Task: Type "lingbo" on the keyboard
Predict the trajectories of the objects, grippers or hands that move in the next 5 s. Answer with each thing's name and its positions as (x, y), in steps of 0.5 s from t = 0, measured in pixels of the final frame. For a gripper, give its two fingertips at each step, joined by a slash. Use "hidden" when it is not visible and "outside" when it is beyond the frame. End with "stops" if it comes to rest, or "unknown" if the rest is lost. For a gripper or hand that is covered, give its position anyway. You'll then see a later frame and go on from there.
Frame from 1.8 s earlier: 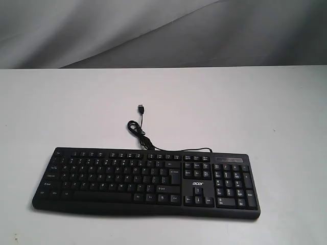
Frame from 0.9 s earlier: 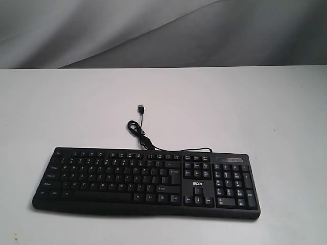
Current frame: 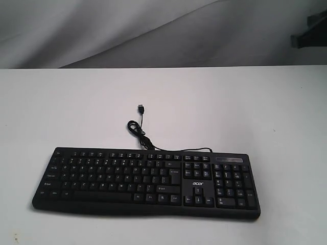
robot's right gripper: (313, 18)/(313, 18) (174, 76)/(174, 76) (138, 78)/(138, 78) (125, 158)/(125, 158) (133, 173)/(133, 173) (131, 176)/(131, 176) (132, 178)/(132, 178) (129, 170)/(129, 170) (117, 164)/(117, 164) (121, 169)/(121, 169) (121, 167)/(121, 167)

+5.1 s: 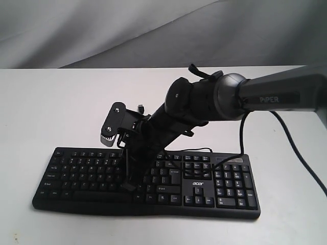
robot's right gripper: (122, 166)/(122, 166) (122, 167)/(122, 167) (123, 169)/(123, 169) (123, 169)/(123, 169) (107, 177)/(107, 177) (105, 187)/(105, 187) (106, 186)/(106, 186) (107, 188)/(107, 188) (98, 170)/(98, 170) (95, 173)/(95, 173) (95, 177)/(95, 177)

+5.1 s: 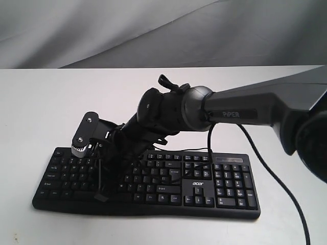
robot's right gripper: (95, 178)/(95, 178) (98, 182)/(98, 182) (99, 183)/(99, 183) (99, 183)/(99, 183) (127, 162)/(127, 162) (131, 165)/(131, 165) (133, 167)/(133, 167) (133, 169)/(133, 169) (128, 147)/(128, 147) (169, 43)/(169, 43) outside

